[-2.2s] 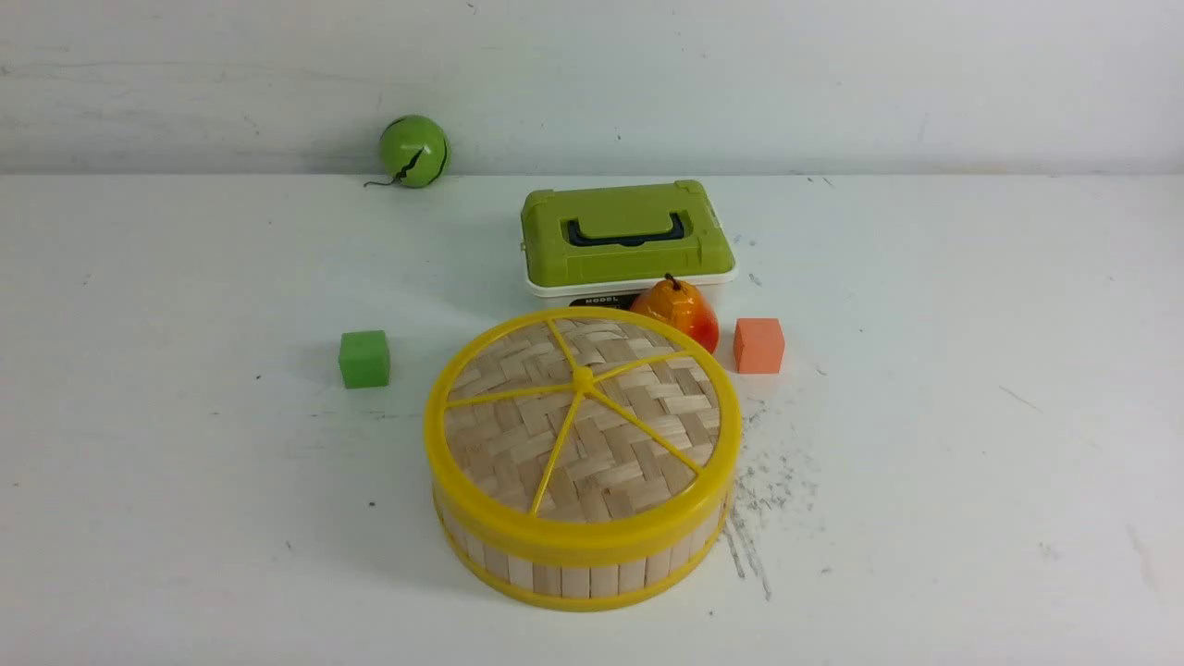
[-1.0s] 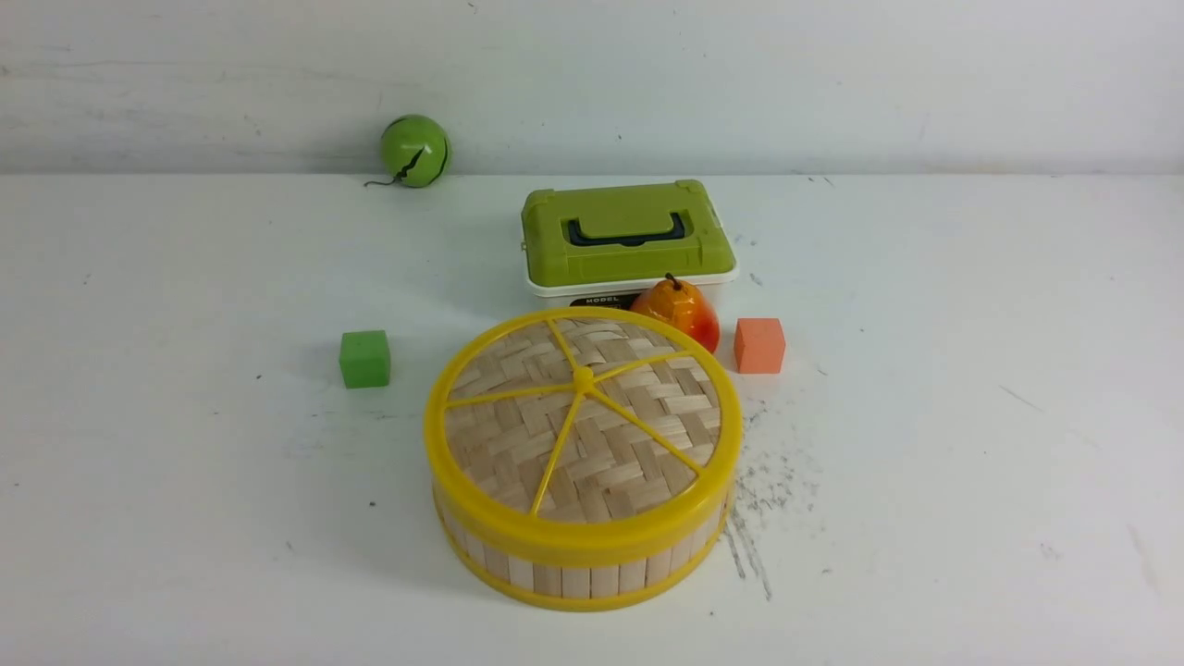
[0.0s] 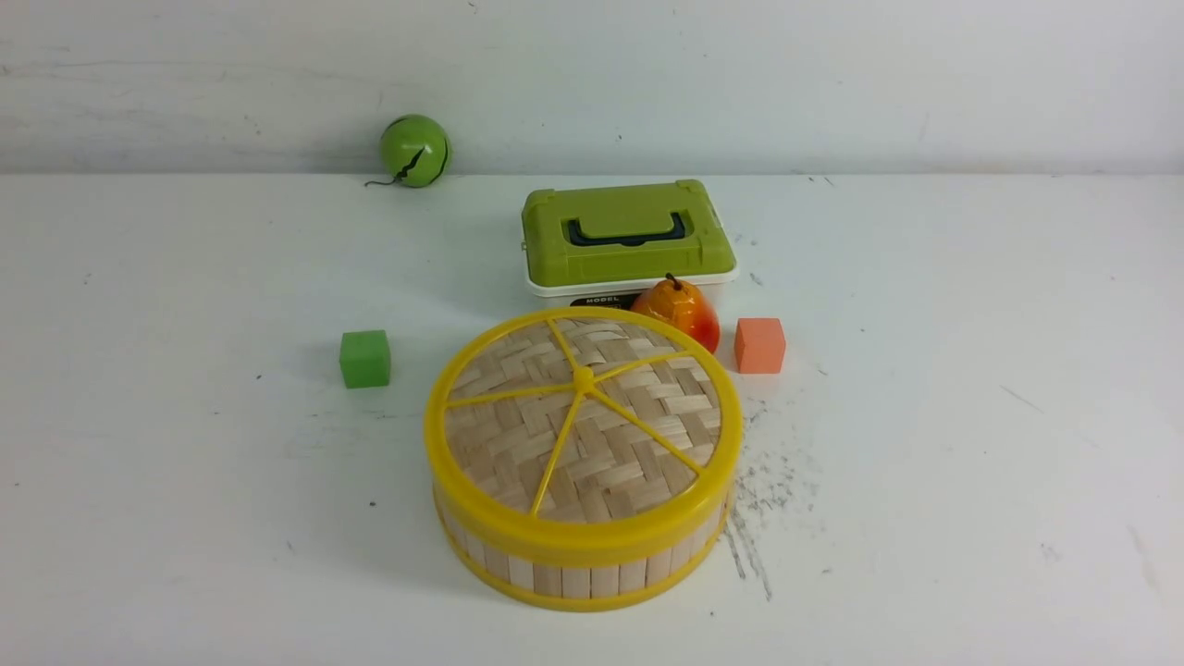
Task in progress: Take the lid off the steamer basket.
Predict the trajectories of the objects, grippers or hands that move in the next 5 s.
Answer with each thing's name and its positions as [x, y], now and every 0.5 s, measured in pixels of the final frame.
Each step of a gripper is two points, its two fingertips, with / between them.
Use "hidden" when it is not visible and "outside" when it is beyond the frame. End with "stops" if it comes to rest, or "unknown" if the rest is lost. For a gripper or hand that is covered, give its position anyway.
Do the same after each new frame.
yellow-rimmed woven steamer lid: [585, 427] [585, 427] [585, 427] [585, 427] [585, 427] [585, 427] [585, 427] [710, 399] [1018, 327] [979, 469] [959, 492]
robot's right gripper: outside outside outside [1040, 397]/[1041, 396] [728, 305]/[730, 304] [593, 358]/[615, 341] [566, 383]/[605, 356] [597, 331]/[611, 321] [1001, 257]/[1020, 250] [970, 432]/[987, 428] [942, 427]/[984, 418]

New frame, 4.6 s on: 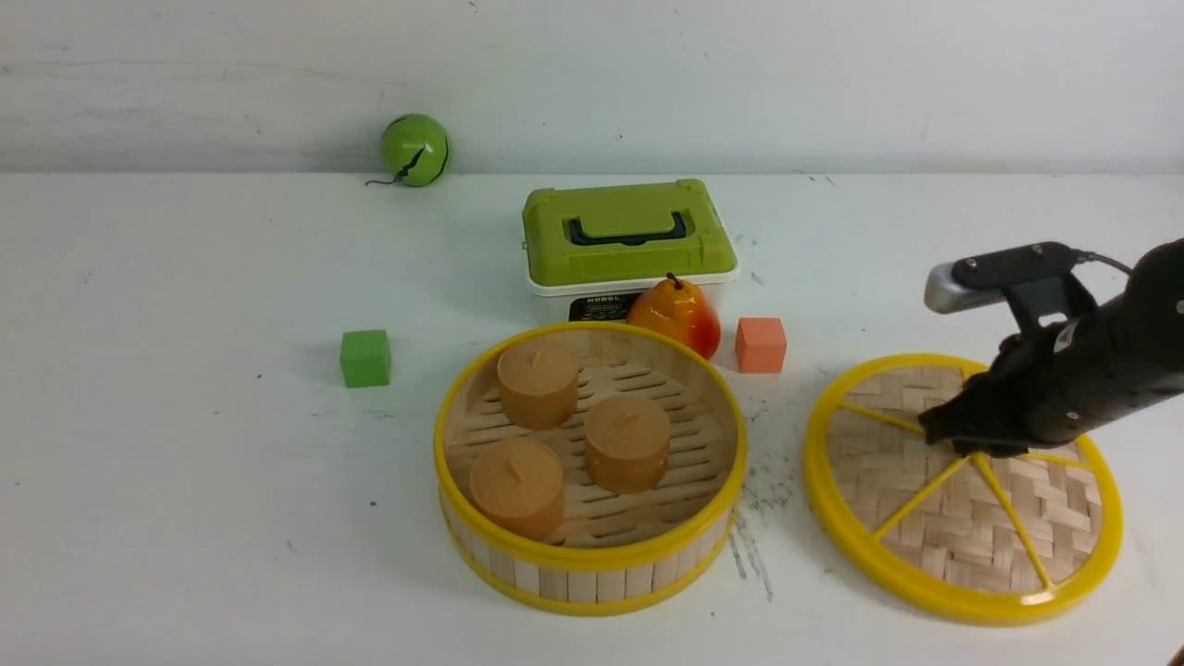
robot's right gripper: [961, 434]/[978, 430] [945, 392]/[995, 383] [1172, 211]/[1173, 211] outside outside outside outside outside outside stops

